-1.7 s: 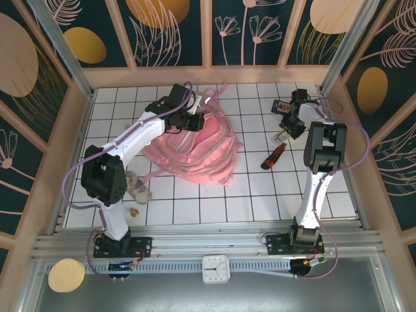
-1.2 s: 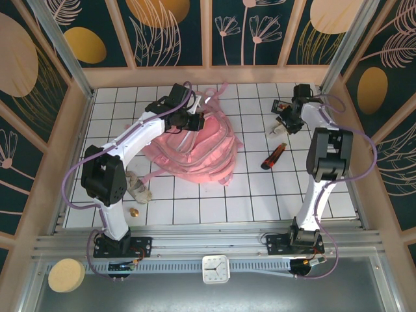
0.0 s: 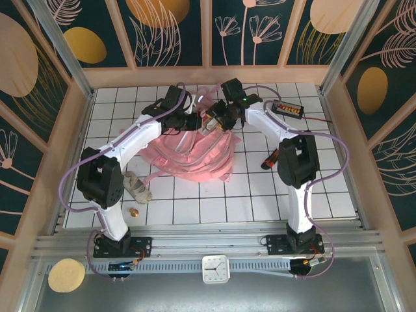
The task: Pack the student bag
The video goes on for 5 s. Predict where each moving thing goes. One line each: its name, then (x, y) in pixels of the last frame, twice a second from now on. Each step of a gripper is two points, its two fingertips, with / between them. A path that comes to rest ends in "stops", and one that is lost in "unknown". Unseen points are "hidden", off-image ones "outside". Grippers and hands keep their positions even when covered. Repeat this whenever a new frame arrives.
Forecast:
beige cloth pouch: (136, 187) (136, 187) (136, 187) (136, 187) (136, 187) (136, 187) (136, 187) (136, 187) (137, 185) (144, 183) (159, 186)
robot's left gripper: (199, 123)/(200, 123) (199, 128)/(199, 128) (199, 124)/(200, 124) (200, 123)/(200, 123) (199, 123)/(200, 123) (193, 122)/(194, 122) (187, 120)/(187, 120) (186, 120)/(187, 120) (185, 122)/(185, 122) (185, 122)/(186, 122) (190, 117)/(190, 117)
robot's right gripper: (209, 117)/(217, 125) (209, 121)/(218, 131) (221, 116)/(223, 118) (206, 119)/(208, 121) (204, 126)/(216, 124) (156, 193)/(165, 176) (128, 192)/(141, 173) (128, 195)/(141, 177) (129, 191)/(140, 178) (139, 188)/(147, 179) (166, 171)/(176, 163)

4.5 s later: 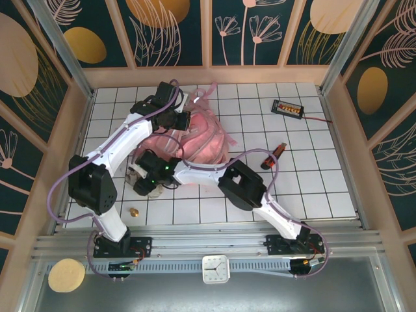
pink backpack: (185, 135) (186, 139) (186, 143) (187, 146) (187, 147) (187, 148) (185, 148) (183, 148) (183, 148) (183, 150) (183, 152)
beige cloth pouch: (144, 183) (159, 186) (174, 189) (185, 192) (183, 194) (181, 196) (181, 196) (180, 196) (190, 201) (202, 178) (211, 144)
robot's left gripper: (185, 122)/(186, 122) (189, 117)/(190, 117) (194, 124)/(194, 124) (195, 126)/(195, 126) (194, 128)/(194, 128) (194, 129)/(195, 129) (193, 130)/(194, 130) (193, 131)/(194, 131) (193, 131)/(193, 131) (192, 129)/(192, 129) (195, 132)/(195, 132)
robot's right gripper: (139, 188)/(146, 179) (166, 171)/(175, 163) (179, 180)/(188, 171) (176, 196)/(189, 178) (174, 202)/(187, 182) (187, 207)/(197, 186) (189, 212)/(197, 191) (184, 207)/(190, 192) (194, 215)/(198, 201) (212, 172)/(223, 162) (205, 149)/(217, 146)

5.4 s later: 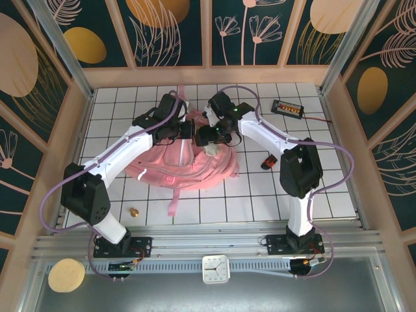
pink backpack: (183, 152) (183, 154) (182, 154) (182, 152) (181, 150) (186, 152) (190, 153) (192, 153) (191, 149) stops
beige cloth pouch: (207, 142) (207, 147) (200, 145) (195, 142) (192, 140) hidden hidden hidden hidden hidden hidden
robot's left gripper: (192, 130)/(193, 130) (194, 133)/(195, 133) (195, 132)/(196, 132) (192, 128)/(192, 128) (190, 126)/(190, 126) (200, 128)/(200, 128) (199, 129)/(200, 129) (201, 129)/(212, 129) (178, 158)/(192, 146) (182, 171)/(185, 155) (187, 168)/(189, 157)
robot's right gripper: (198, 144)/(212, 143) (199, 144)/(211, 146) (200, 141)/(204, 143) (190, 134)/(193, 136) (186, 136)/(189, 137) (197, 139)/(206, 143) (204, 136)/(207, 137) (228, 117)/(233, 117) (221, 146)/(227, 145) (213, 156)/(219, 155) (212, 156)/(219, 155)

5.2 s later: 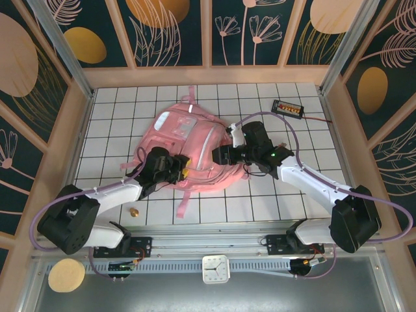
pink backpack: (189, 149) (189, 147) (189, 146) (189, 145) (189, 145) (187, 147) (186, 146) (186, 143) (186, 140) stops
robot's left gripper: (188, 168)/(190, 161) (191, 161)/(192, 161) (193, 160)/(193, 160) (192, 160)/(193, 159) (192, 159)/(192, 159) (188, 159)/(188, 159) (176, 157)/(176, 157) (175, 147)/(178, 142) (167, 156)/(172, 144) (178, 158)/(181, 147) (177, 161)/(179, 150)
robot's right gripper: (212, 156)/(220, 154) (216, 160)/(227, 158) (213, 171)/(224, 168) (211, 172)/(221, 170) (211, 170)/(216, 168) (215, 169)/(216, 169) (213, 163)/(214, 162) (213, 161)/(213, 161) (202, 160)/(202, 160) (195, 160)/(195, 160) (190, 163)/(190, 162)

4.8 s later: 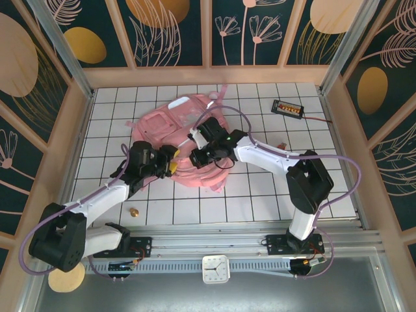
pink backpack: (183, 139) (183, 139) (183, 139) (183, 139) (184, 140) (184, 142) (186, 141) (192, 140) (196, 143) stops
robot's left gripper: (176, 163)/(178, 152) (178, 159)/(179, 152) (178, 155)/(178, 155) (177, 155)/(177, 155) (175, 156)/(175, 155) (171, 157)/(171, 156) (165, 154)/(166, 154) (164, 141)/(167, 138) (157, 149)/(168, 133) (160, 151)/(160, 131) (171, 154)/(173, 136)
robot's right gripper: (192, 162)/(193, 162) (189, 163)/(189, 163) (189, 163)/(190, 163) (191, 163)/(192, 163) (194, 161)/(195, 161) (202, 160)/(202, 160) (205, 159)/(206, 159) (200, 161)/(200, 161) (195, 164)/(195, 164) stops

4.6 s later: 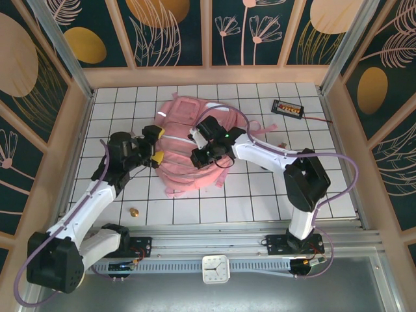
robot's left gripper: (162, 151)/(163, 131) (172, 154)/(174, 137) (177, 154)/(179, 139) (178, 151)/(180, 144) (179, 148)/(179, 148) (179, 149)/(179, 148) (179, 149)/(179, 148) (178, 153)/(181, 141) (179, 154)/(183, 141) (183, 153)/(185, 143) (185, 150)/(185, 150)
robot's right gripper: (194, 163)/(194, 163) (193, 162)/(193, 162) (191, 162)/(192, 162) (191, 161)/(191, 161) (191, 161)/(191, 161) (197, 162)/(198, 162) (202, 162)/(202, 162) (203, 162)/(203, 162) (200, 160)/(201, 160) (197, 160)/(197, 160) (196, 160)/(197, 160)

